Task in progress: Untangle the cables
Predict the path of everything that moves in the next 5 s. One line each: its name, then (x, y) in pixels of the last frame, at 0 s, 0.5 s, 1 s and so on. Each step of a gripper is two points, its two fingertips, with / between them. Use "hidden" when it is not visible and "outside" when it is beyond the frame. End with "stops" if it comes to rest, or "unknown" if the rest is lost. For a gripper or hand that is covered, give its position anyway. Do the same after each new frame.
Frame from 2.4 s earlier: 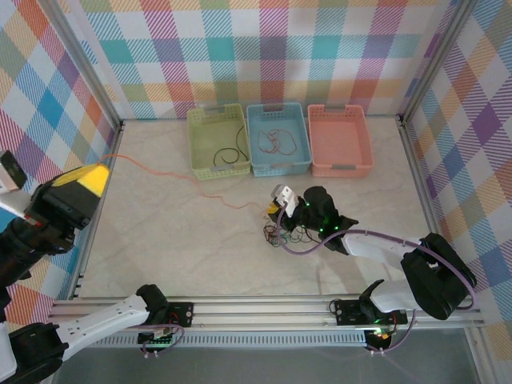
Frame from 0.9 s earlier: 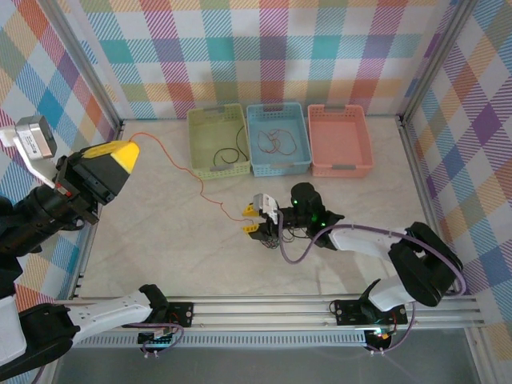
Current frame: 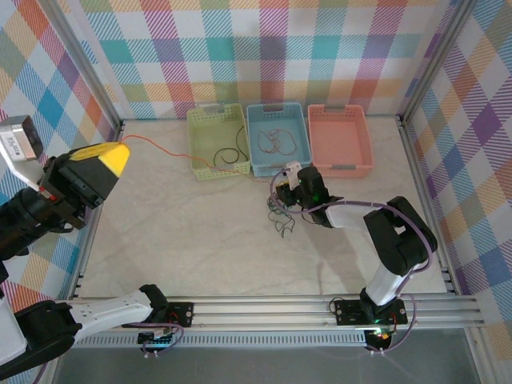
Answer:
orange cable: (210, 166) (192, 174) (191, 173) (216, 184) (254, 190) (258, 196) (263, 198) (281, 183) (282, 166) (303, 158) (309, 154)
black cable: (279, 211) (289, 204) (298, 203) (300, 203) stops
green cable: (279, 215) (289, 210) (298, 209) (300, 210) (300, 210) (300, 210) (300, 210) (300, 210) (300, 210) (301, 213) (300, 215)
robot's left gripper: (133, 145)/(133, 145) (86, 157)/(86, 158) (71, 156)/(71, 156) (119, 140)/(119, 141) (207, 141)/(207, 141) (234, 158)/(234, 159) (236, 163)/(236, 163) (204, 149)/(223, 155) (203, 202)/(232, 207) (256, 200)/(277, 210) (295, 177)/(311, 192)
robot's right gripper: (278, 187)/(284, 184) (291, 187)/(298, 185) (306, 188)/(316, 187) (312, 187)/(326, 187) (314, 178)/(330, 173) (274, 214)/(282, 192) (259, 208)/(265, 189) (276, 171)/(277, 170) (313, 133)/(314, 133) (318, 108)/(318, 108) (315, 104)/(315, 105)

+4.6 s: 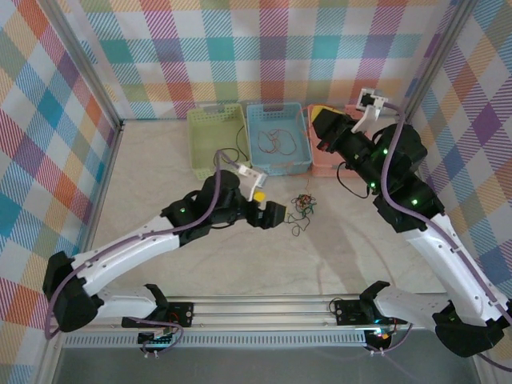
orange cable: (309, 157) (310, 154) (311, 152) (316, 149) (337, 139) (349, 142) (383, 123) (387, 129) (336, 153) (328, 166) (325, 174)
black cable: (302, 206) (302, 206) (302, 206) (301, 206) (298, 206) (274, 203) (273, 197) (265, 193) (260, 197) (260, 200) (239, 211)
green cable: (301, 214) (300, 215) (300, 215) (299, 218) (296, 220) (271, 214) (268, 214) (257, 209) (254, 208) (264, 220) (266, 224)
robot's left gripper: (265, 197)/(286, 209) (298, 175)/(314, 190) (311, 169)/(322, 178) (313, 176)/(321, 182) (310, 178)/(317, 183) (283, 183)/(290, 186) (269, 187)/(277, 191) (248, 184)/(256, 186) (229, 187)/(250, 190) (218, 187)/(241, 186) (208, 202)/(220, 201)
robot's right gripper: (315, 108)/(316, 108) (314, 105)/(315, 105) (313, 108)/(314, 108) (324, 95)/(325, 95) (356, 77)/(356, 77) (378, 62)/(378, 62) (443, 23)/(444, 23) (463, 20)/(464, 20) (367, 86)/(368, 86) (367, 91)/(367, 91) (369, 105)/(370, 105)

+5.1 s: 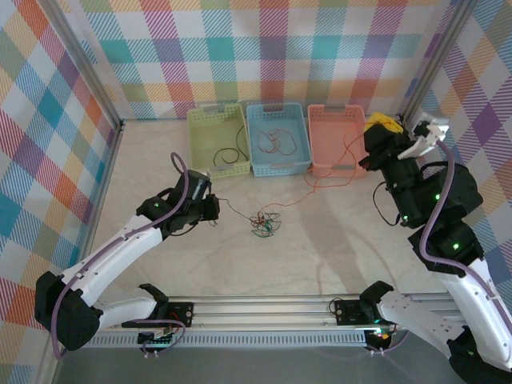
orange cable: (324, 176) (330, 179) (335, 182) (341, 185) (340, 190) (320, 207) (301, 223) (288, 231) (273, 232) (260, 233) (259, 232)
black cable: (234, 214) (218, 214) (203, 214) (190, 214) (188, 217) (190, 213) (193, 209) (190, 203) (185, 198) (190, 195) (195, 191)
green cable: (266, 225) (258, 225) (251, 225) (245, 226) (244, 227) (241, 228) (239, 228) (227, 228) (200, 232) (199, 236) (206, 238)
robot's left gripper: (210, 205)/(215, 205) (179, 209)/(179, 209) (159, 217)/(159, 217) (153, 217)/(153, 217) (150, 221)/(150, 221) (157, 207)/(157, 207) (165, 193)/(165, 192) (168, 184)/(168, 184) (169, 175)/(169, 175) (176, 172)/(176, 172) (180, 163)/(180, 163)
robot's right gripper: (373, 114)/(374, 114) (385, 138)/(386, 138) (426, 147)/(427, 147) (448, 150)/(449, 150) (452, 155)/(454, 155) (385, 185)/(392, 185) (346, 192)/(367, 189) (283, 211)/(292, 203) (241, 220)/(243, 207) (217, 224)/(217, 210) (210, 225)/(209, 210)

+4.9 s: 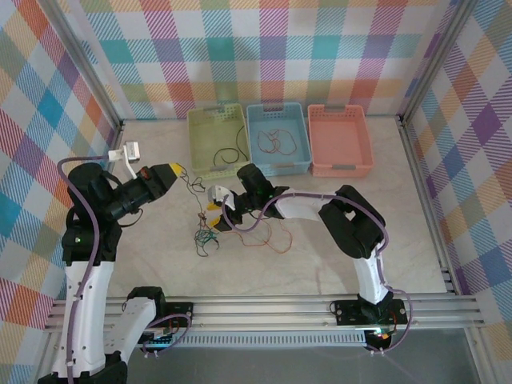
orange cable: (259, 233) (260, 230) (260, 227) (264, 223) (270, 217) (277, 212) (283, 211) (300, 212) (306, 212) (303, 206) (297, 202)
black cable: (195, 192) (194, 189) (193, 187) (195, 187) (201, 189) (206, 191) (206, 193) (187, 208) (181, 216) (190, 219) (191, 218)
green cable: (206, 238) (206, 238) (207, 238) (211, 234) (217, 228) (224, 222) (226, 219) (227, 220) (221, 223) stops
robot's left gripper: (180, 167)/(180, 167) (177, 155)/(177, 155) (176, 156)/(177, 156) (167, 179)/(167, 179) (158, 190)/(158, 190) (158, 194)/(159, 194) (155, 198)/(155, 198) (150, 204)/(150, 203) (145, 204)/(145, 203) (170, 201)/(170, 201) (175, 200)/(175, 200)
robot's right gripper: (210, 224)/(209, 209) (206, 222)/(205, 208) (206, 210)/(206, 209) (244, 177)/(244, 177) (269, 174)/(269, 174) (283, 171)/(283, 171) (299, 174)/(299, 173) (331, 172)/(332, 172) (344, 174)/(345, 174) (321, 161)/(321, 161) (323, 142)/(324, 142)

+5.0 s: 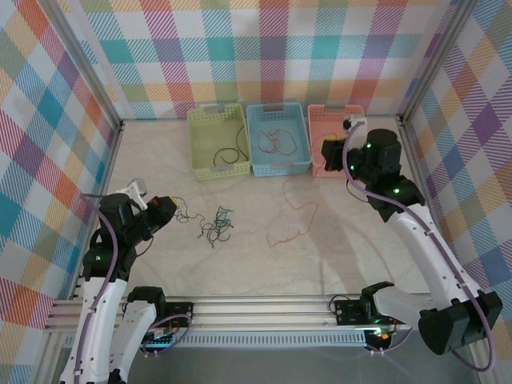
orange cable: (297, 202) (291, 236) (287, 252) (288, 257) (289, 262) (287, 263) (288, 263) (285, 209) (282, 155) (277, 140) (275, 149)
robot's right gripper: (324, 141)/(324, 141) (311, 212)/(313, 212) (292, 232)/(303, 233) (286, 245)/(300, 244) (286, 246)/(302, 245) (290, 248)/(296, 247) (293, 236)/(293, 236) (289, 109)/(290, 109) (284, 73)/(284, 73) (278, 108)/(279, 108) (271, 134)/(283, 133)

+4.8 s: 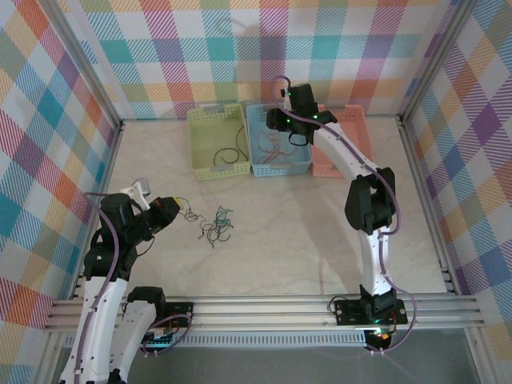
black cable: (195, 217) (207, 211) (238, 210) (232, 212) (228, 213) (227, 213) (233, 215) (239, 215) (247, 215) stops
green cable: (219, 225) (219, 225) (220, 226) (220, 226) (220, 226) (220, 225) (223, 225) (225, 226) (228, 230) stops
robot's left gripper: (179, 201)/(179, 201) (197, 193)/(197, 193) (240, 192)/(240, 192) (238, 197)/(238, 197) (223, 194)/(223, 194) (222, 193)/(222, 193) (196, 211)/(215, 206) (216, 217)/(233, 218) (230, 203)/(248, 208) (231, 196)/(249, 207) (241, 197)/(252, 209)
robot's right gripper: (270, 119)/(281, 120) (252, 175)/(260, 165) (243, 219)/(249, 202) (236, 221)/(243, 205) (230, 221)/(237, 203) (227, 204)/(227, 204) (239, 199)/(240, 199) (249, 198)/(249, 198) stops

